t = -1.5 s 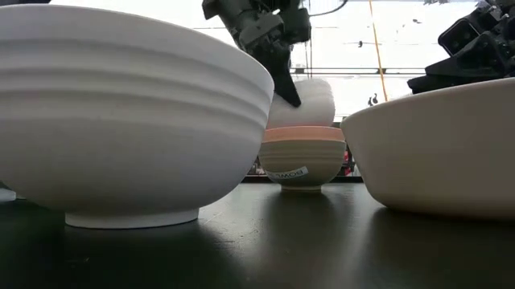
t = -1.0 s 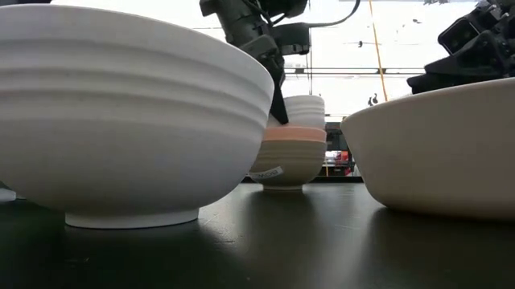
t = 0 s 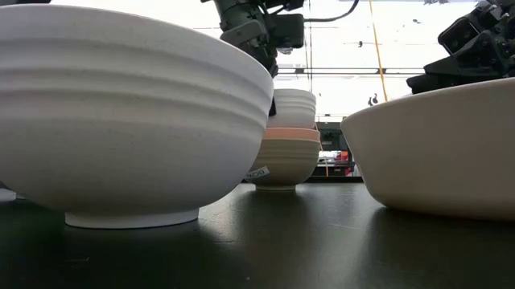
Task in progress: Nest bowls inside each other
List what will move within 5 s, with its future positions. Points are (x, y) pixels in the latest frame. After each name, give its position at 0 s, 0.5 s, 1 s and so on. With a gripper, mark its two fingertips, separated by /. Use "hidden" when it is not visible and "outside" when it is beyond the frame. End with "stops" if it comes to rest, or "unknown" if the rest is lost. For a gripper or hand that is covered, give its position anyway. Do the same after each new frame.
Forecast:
white ribbed bowl: (273, 113) (277, 126) (282, 139) stops
left gripper: (273, 116)/(270, 113) (274, 129)/(271, 126) (275, 142)/(273, 138) (278, 139)/(270, 136) (278, 134)/(265, 132) (279, 118)/(264, 113) (303, 65)/(273, 53) outside outside (149, 48)/(121, 44) (145, 56)/(121, 50)

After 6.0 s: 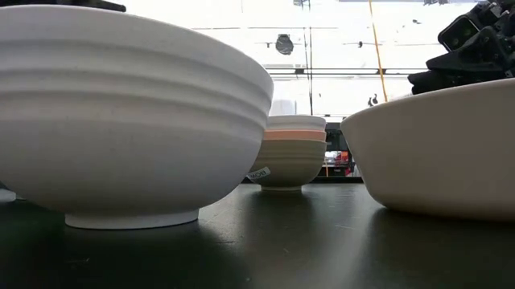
left gripper: (138, 71)/(121, 61) (125, 73)/(107, 63) (111, 76)/(93, 65) (109, 76)/(90, 66) (107, 76)/(88, 66) (106, 76)/(88, 66) stops
right gripper: (407, 76)/(426, 62) (412, 67)/(433, 53) (417, 57)/(440, 44) (440, 24)/(474, 14) (462, 12)/(503, 28) (463, 21)/(507, 33) (455, 39)/(501, 26) (430, 92)/(455, 81) (430, 98)/(447, 88) (437, 124)/(459, 122) (442, 137)/(471, 137)

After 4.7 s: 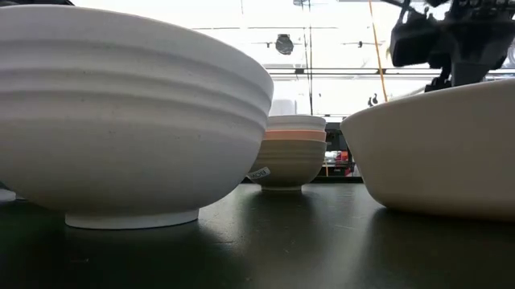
smooth beige bowl: (471, 149) (471, 149) (471, 149) (471, 149) (471, 149) (476, 145) (483, 140) (466, 77) (427, 20) (400, 12) (382, 16)
right gripper: (441, 132)/(467, 132) (442, 140)/(474, 140) (444, 147)/(481, 147) (444, 147)/(480, 147) (444, 145)/(477, 145) (447, 142)/(470, 141) (449, 138)/(462, 137) (439, 81)/(447, 79) (411, 28)/(418, 26) (390, 19)/(396, 17) (375, 22)/(381, 19)

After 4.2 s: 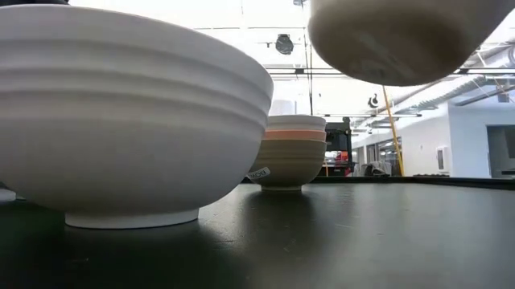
white ribbed bowl: (282, 139) (282, 139) (282, 139) (282, 139) (282, 139) (282, 139) (282, 139) (282, 139) (286, 137) (293, 135) (299, 133)
pink bowl: (282, 153) (282, 153) (282, 153) (282, 153) (282, 153) (282, 153) (282, 153) (282, 152) (286, 151) (293, 150) (299, 149)
tan ribbed bowl with label: (282, 164) (282, 164) (282, 164) (282, 164) (282, 164) (282, 164) (282, 164) (282, 164) (286, 163) (293, 162) (299, 162)
smooth beige bowl: (410, 10) (392, 14) (375, 18) (327, 27) (289, 58) (266, 76) (285, 103) (290, 102) (289, 107) (295, 106) (300, 105)
right gripper: (398, 18)/(405, 15) (384, 20)/(390, 18) (369, 23)/(375, 20) (330, 31)/(335, 28) (296, 58)/(300, 55) (276, 83)/(279, 81) (295, 108)/(298, 105) (296, 107)/(299, 104) (290, 113)/(294, 110) (295, 111)/(298, 109) (298, 110)/(301, 108)

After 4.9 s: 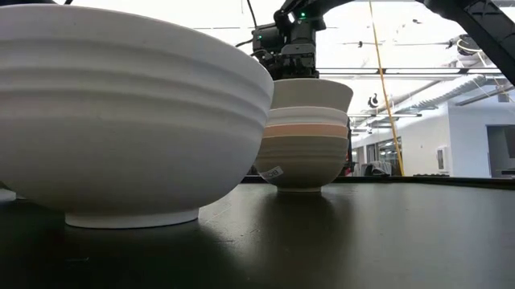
right gripper: (298, 110)/(301, 108) (297, 111)/(301, 107) (296, 112)/(300, 107) (295, 112)/(300, 107) (293, 69)/(302, 64) (295, 14)/(322, 23) (332, 23)/(356, 31) (351, 40)/(363, 24) (372, 57)/(386, 41) (379, 68)/(395, 52) (390, 67)/(408, 52)

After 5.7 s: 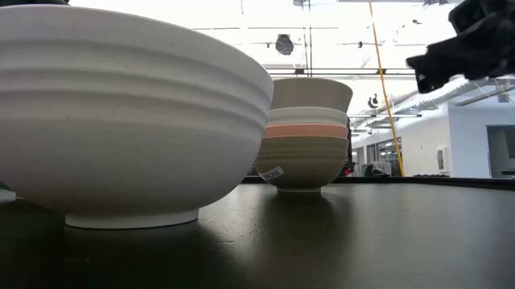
left gripper: (101, 76)/(82, 66) (101, 76)/(82, 66) (103, 74)/(84, 65) (100, 72)/(76, 66) (86, 79)/(57, 75) (69, 95)/(36, 92) (57, 114)/(22, 112) (50, 133)/(16, 131) (43, 144)/(17, 143) (39, 143)/(22, 141) (35, 139)/(28, 137)
right gripper: (406, 61)/(426, 47) (395, 70)/(411, 59) (396, 77)/(411, 66) (396, 83)/(412, 73) stops

